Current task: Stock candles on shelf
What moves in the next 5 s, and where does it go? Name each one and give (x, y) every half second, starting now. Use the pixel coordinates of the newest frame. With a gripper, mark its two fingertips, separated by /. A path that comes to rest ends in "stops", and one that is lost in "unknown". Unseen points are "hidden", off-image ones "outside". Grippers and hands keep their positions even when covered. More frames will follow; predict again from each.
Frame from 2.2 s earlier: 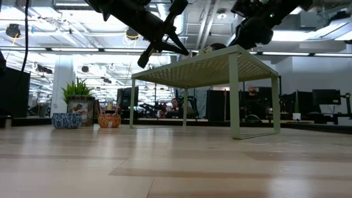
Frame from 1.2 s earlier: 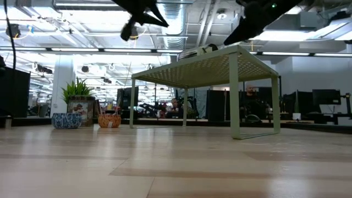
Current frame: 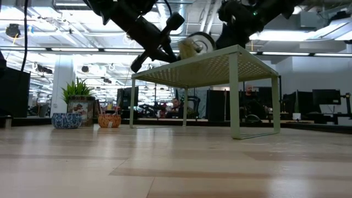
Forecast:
large silver candle jar: (204, 47) (206, 46) (215, 47) (221, 47) (215, 47) (210, 48) (208, 48) (209, 48) (211, 47) stops
small metallic candle jar: (188, 55) (188, 55) (194, 56) (198, 57) (194, 56) (190, 57) (188, 57) (188, 58) (188, 59) stops
robot's left gripper: (180, 64)/(180, 64) (182, 62)/(182, 62) (184, 61)/(184, 61) (191, 54)/(191, 54) (192, 52)/(192, 52) (191, 53)/(191, 53) (198, 53)/(198, 53) (200, 44)/(200, 44) (198, 20)/(198, 20) outside (176, 17)/(176, 17)
robot's right gripper: (208, 53)/(208, 53) (215, 16)/(215, 16) (230, 37)/(219, 33) (236, 39)/(225, 38) (223, 34)/(213, 34) (226, 29)/(216, 30) (220, 45)/(211, 45) (224, 38)/(214, 38) (241, 27)/(226, 25) (238, 21)/(229, 20) (217, 29)/(204, 31)

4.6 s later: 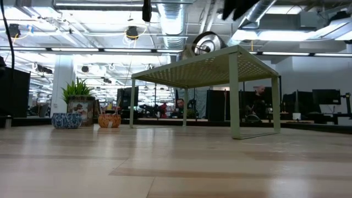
large silver candle jar: (213, 46) (213, 47) (212, 49) (217, 48) (228, 46) (230, 43) (222, 30) (218, 17) (217, 34) (213, 48) (212, 53)
robot's left gripper: outside (176, 17)/(176, 17) (177, 14)/(177, 14) (177, 12)/(177, 12) (177, 11)/(178, 10) (177, 11)/(178, 11) (177, 8)/(178, 8) outside outside stops
robot's right gripper: (234, 18)/(225, 18) (220, 30)/(205, 32) (217, 49)/(204, 49) (222, 47)/(208, 52) (230, 46)/(213, 56) (222, 55)/(207, 63) (206, 20)/(197, 35) outside/(204, 11) (207, 23)/(210, 34) (203, 39)/(206, 48) (201, 46)/(204, 56)

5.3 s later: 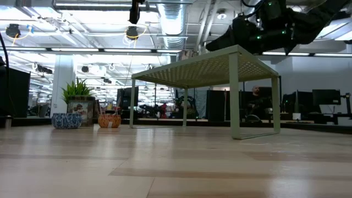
robot's left gripper: outside outside (127, 34)/(129, 29) (122, 67)/(130, 55) (88, 70)/(105, 65) (82, 75)/(99, 73) (78, 83)/(97, 81) (78, 91)/(99, 88) (77, 86)/(97, 83) (94, 81)/(99, 80) (92, 91)/(92, 91)
robot's right gripper: (205, 46)/(208, 57) (236, 24)/(235, 40) (265, 8)/(262, 30) (263, 14)/(261, 35) (263, 13)/(261, 35) (262, 12)/(261, 35) (262, 13)/(261, 35) (264, 16)/(263, 38) (265, 18)/(264, 39) (265, 20)/(265, 41) (263, 23)/(265, 43)

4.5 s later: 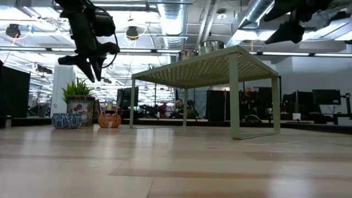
candle jar with picture label: (81, 111) (81, 111) (81, 111) (81, 111) (81, 111) (80, 111) (78, 111) (78, 111) (78, 111) (75, 111) (72, 111)
robot's left gripper: (94, 81)/(99, 80) (92, 91)/(92, 91) (87, 91)/(87, 91) (92, 88)/(92, 88) (88, 95)/(88, 95) (86, 96)/(86, 96) (85, 97)/(85, 97) (84, 82)/(84, 82) (83, 99)/(83, 99) (87, 91)/(87, 91) (83, 96)/(83, 96)
robot's right gripper: (265, 20)/(265, 41) (263, 23)/(265, 43) (266, 26)/(268, 45) (265, 26)/(267, 45) (265, 26)/(268, 45) (265, 26)/(268, 45) (267, 28)/(269, 47) stops

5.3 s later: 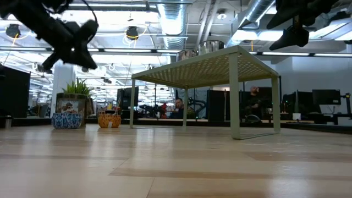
robot's left gripper: (97, 68)/(98, 67) outside (115, 7)/outside (88, 55)/(96, 50) (85, 60)/(100, 57) (70, 70)/(90, 71) (72, 65)/(92, 63) (74, 67)/(92, 63) (65, 89)/(81, 87) (70, 89)/(85, 89) (69, 94)/(83, 93)

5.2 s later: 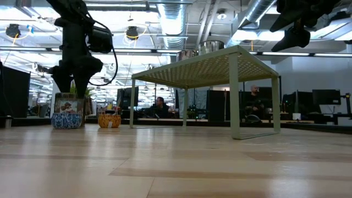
candle jar with picture label: (69, 111) (69, 111) (60, 109) (58, 109) (74, 90) (103, 54) (139, 29) (172, 25) (187, 28) (198, 32) (200, 36)
robot's left gripper: (67, 99)/(81, 97) (67, 102)/(79, 101) (58, 109)/(69, 108) (58, 109)/(69, 108) (69, 91)/(83, 87) (97, 57)/(112, 46) (134, 36)/(148, 17) (165, 35)/(181, 12) (182, 33)/(200, 7) (187, 40)/(207, 15) (189, 47)/(209, 23)

